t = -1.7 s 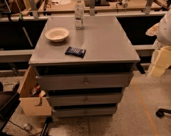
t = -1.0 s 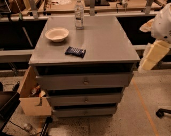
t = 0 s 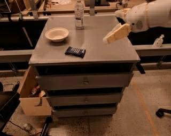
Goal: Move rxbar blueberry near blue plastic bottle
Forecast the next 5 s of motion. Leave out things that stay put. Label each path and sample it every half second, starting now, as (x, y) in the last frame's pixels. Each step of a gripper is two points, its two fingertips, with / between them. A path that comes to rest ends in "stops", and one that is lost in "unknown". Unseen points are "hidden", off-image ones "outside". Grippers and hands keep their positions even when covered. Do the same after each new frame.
dark blue rxbar blueberry bar: (75, 52) (75, 52) (75, 52) (75, 52) (75, 52) (75, 52) (75, 52) (75, 52) (75, 51) (78, 47) (87, 36)
robot gripper: (104, 41)/(116, 13) (97, 42)/(111, 16) (89, 46)/(103, 21) (82, 51)/(94, 27) (76, 56)/(88, 34) (74, 57)/(85, 39) (73, 58)/(81, 43) (72, 58)/(80, 44) (72, 55)/(78, 45) (76, 49)/(81, 42) (86, 37)/(90, 31)

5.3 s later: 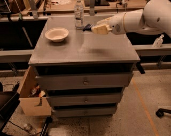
dark blue rxbar blueberry bar: (94, 28) (99, 25) (101, 20) (103, 14) (105, 5) (108, 4) (103, 8) (100, 12) (96, 17) (96, 20) (96, 20)
robot gripper: (92, 30)/(97, 24) (98, 26)/(102, 20) (100, 20)/(105, 16) (102, 15)/(106, 11) (104, 6)/(108, 2) (106, 5)/(109, 2) (102, 8)/(105, 5) (98, 13)/(101, 10) (94, 18)/(97, 15) (94, 20)/(97, 17) (93, 21)/(96, 18)

